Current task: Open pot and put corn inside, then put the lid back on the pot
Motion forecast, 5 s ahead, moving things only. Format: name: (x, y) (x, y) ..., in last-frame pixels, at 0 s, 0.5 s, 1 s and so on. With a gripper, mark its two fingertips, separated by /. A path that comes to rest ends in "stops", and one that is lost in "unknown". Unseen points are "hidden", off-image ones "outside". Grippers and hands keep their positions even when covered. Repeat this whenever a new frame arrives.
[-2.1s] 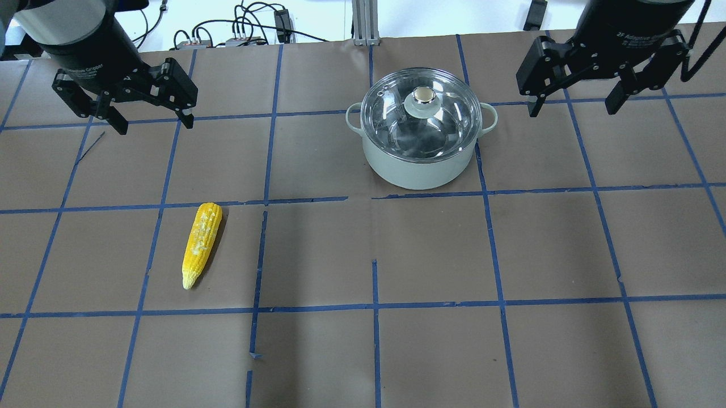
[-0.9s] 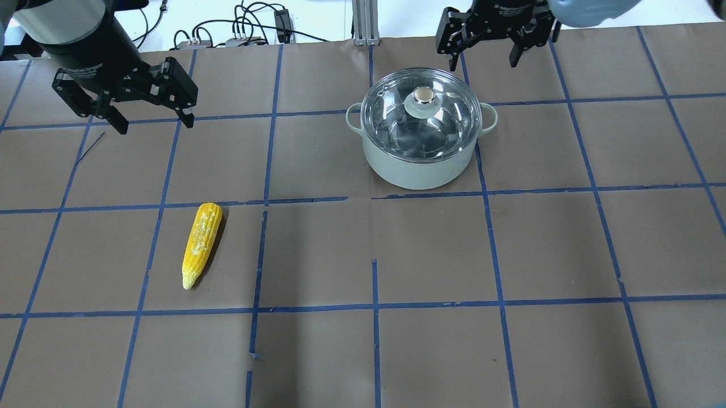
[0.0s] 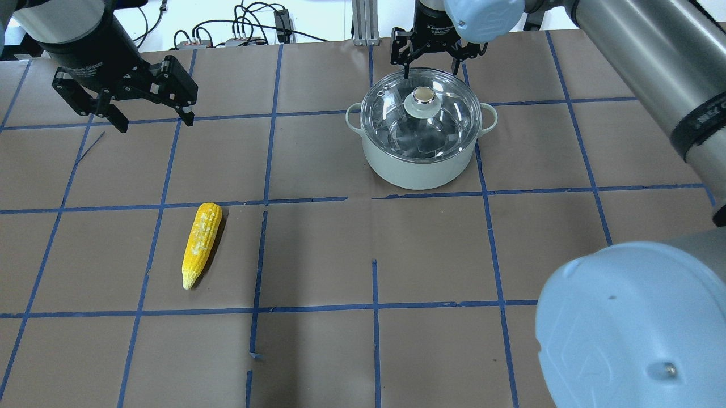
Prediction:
glass pot lid: (421, 113) (421, 113) (421, 113) (421, 113) (421, 113) (426, 101) (437, 76) (448, 50) (480, 40) (523, 39) (532, 43)
robot's left gripper: (129, 127)/(189, 121) (129, 127)/(189, 121) (129, 127)/(190, 121) (129, 127)/(189, 121) (129, 127)/(190, 121) (129, 127)/(190, 121) (129, 127)/(189, 121) (132, 141)/(191, 137) (148, 186)/(194, 187) (172, 225)/(213, 227) (186, 234)/(223, 236)
robot's right gripper: (408, 76)/(452, 74) (400, 87)/(443, 85) (399, 99)/(441, 96) (401, 102)/(439, 98) (405, 106)/(438, 103) (411, 112)/(436, 109) (412, 100)/(435, 98) (428, 52)/(454, 50) (477, 15)/(511, 13) (511, 22)/(553, 18) (519, 27)/(562, 22)

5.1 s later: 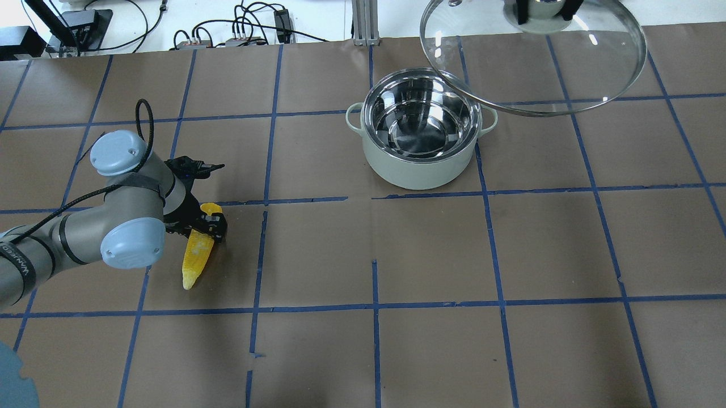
glass pot lid: (533, 44) (544, 75) (553, 122) (552, 141) (549, 146) (548, 146) (548, 144) (545, 140) (498, 114) (460, 104) (442, 103)
yellow corn cob: (201, 244) (200, 230) (227, 176) (295, 133) (364, 109) (394, 113) (411, 119) (432, 126) stops
robot's left gripper: (188, 234)/(222, 236) (197, 224)/(212, 224) (220, 171)/(233, 171) (296, 116)/(309, 116) (363, 89)/(376, 89) (391, 102)/(404, 102) (387, 102)/(417, 101) (363, 90)/(406, 89) (283, 85)/(328, 84) (195, 103)/(247, 100) (166, 125)/(223, 120)
robot's right gripper: (518, 27)/(562, 23) (526, 61)/(567, 59) (544, 117)/(582, 116) (540, 137)/(576, 137) (536, 140)/(572, 139) (535, 139)/(572, 138) (535, 138)/(571, 137) (533, 133)/(568, 133) (486, 106)/(518, 105) (445, 98)/(473, 97) (425, 101)/(450, 100)

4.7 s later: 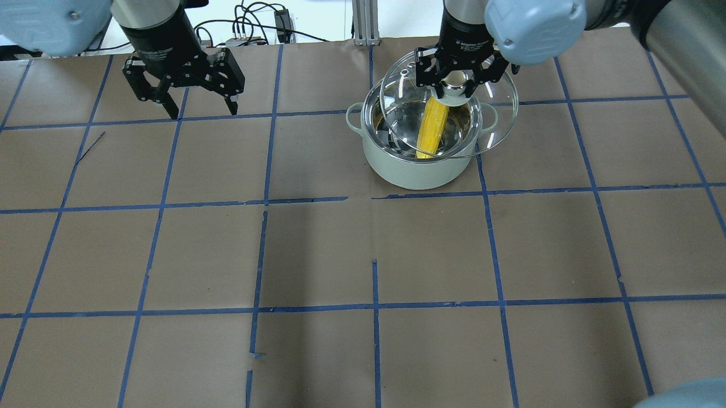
glass pot lid: (448, 102) (439, 104) (430, 105) (422, 107) stops
robot's left gripper: (179, 114)/(234, 110) (161, 131)/(220, 127) (151, 144)/(210, 143) (145, 135)/(204, 134) (141, 132)/(201, 131) (142, 132)/(202, 131) (144, 134)/(203, 132) (143, 134)/(203, 133) (144, 135)/(203, 133) (142, 133)/(202, 132) (137, 132)/(198, 131)
robot's right gripper: (438, 98)/(465, 97) (418, 104)/(443, 102) (412, 105)/(436, 104) (412, 107)/(435, 105) (412, 109)/(435, 108) (413, 110)/(436, 109) (412, 110)/(441, 107) (407, 90)/(452, 86) (455, 72)/(511, 69) (502, 111)/(570, 110) (530, 140)/(597, 141)

